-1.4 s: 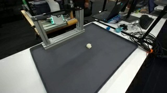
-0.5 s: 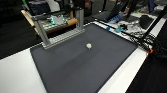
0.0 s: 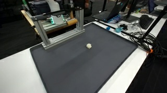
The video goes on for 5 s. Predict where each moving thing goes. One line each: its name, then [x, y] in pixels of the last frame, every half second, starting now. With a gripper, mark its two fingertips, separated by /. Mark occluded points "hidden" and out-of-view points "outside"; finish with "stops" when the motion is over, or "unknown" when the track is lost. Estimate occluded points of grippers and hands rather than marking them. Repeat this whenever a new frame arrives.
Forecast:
gripper: outside outside outside outside outside outside outside [65, 3]/[75, 2] [65, 4]/[75, 2] stops

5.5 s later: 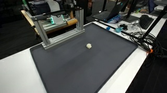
gripper: [65, 2]/[75, 1] [67, 2]/[76, 1] [68, 4]/[78, 3] [68, 6]/[77, 5] [68, 7]/[76, 6] [66, 7]/[75, 5] [67, 4]/[75, 3] [67, 5]/[75, 4] [66, 5]/[75, 4] [67, 6]/[75, 5] [68, 8]/[74, 7]

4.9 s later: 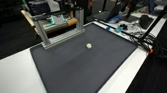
wooden dough roller: [72, 20] [73, 20] [73, 20] [73, 20] [72, 20] [73, 20] [75, 22] [82, 24] [86, 26] [89, 34] [89, 37]
gripper: [68, 8]/[74, 7] [67, 7]/[73, 6] [68, 6]/[73, 6] [67, 7]/[73, 6] [68, 7]/[73, 6] [69, 6]/[73, 6] [69, 6]/[75, 5] [78, 9]/[84, 8] [83, 11]/[89, 10] [88, 20]/[93, 19] [87, 24]/[92, 24]

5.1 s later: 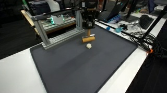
wooden dough roller: [88, 37] [89, 39] [89, 40] [89, 41] [90, 42] [90, 44] [90, 46] [90, 49] [89, 45] [89, 41] [88, 43]
white dough: [89, 46] [89, 46] [89, 46] [89, 47] [89, 47] [89, 48] stops
gripper: [87, 25]/[92, 25] [86, 27]/[92, 27] [87, 27]/[92, 27] [87, 29]/[93, 29] [88, 30]/[93, 30] [88, 32]/[93, 32] [88, 34]/[94, 34] [88, 37]/[94, 38] [86, 30]/[92, 30] [87, 29]/[93, 29] [86, 31]/[91, 31]

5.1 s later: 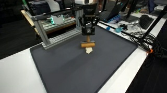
wooden dough roller: [88, 43] [89, 43] [90, 45] [90, 46] [91, 51] [93, 46] [94, 34] [94, 33] [94, 35] [95, 38] [93, 43]
gripper: [85, 31]/[91, 31] [87, 33]/[92, 33] [87, 34]/[93, 34] [88, 35]/[93, 35] [88, 39]/[94, 39] [90, 36]/[97, 36] [92, 16]/[98, 15] [93, 16]/[98, 15] [94, 19]/[97, 17] [93, 23]/[96, 21] [91, 31]/[94, 28]

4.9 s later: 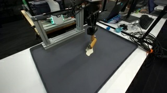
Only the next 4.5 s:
wooden dough roller: [93, 42] [92, 45] [93, 48] [93, 49] [92, 49] [91, 49] [90, 48] stops
gripper: [92, 30]/[94, 28] [90, 34]/[93, 31] [91, 36]/[94, 33] [90, 38]/[94, 35] [89, 39]/[92, 36] [88, 38]/[91, 36] [87, 36]/[91, 33] [86, 37]/[90, 34] stops

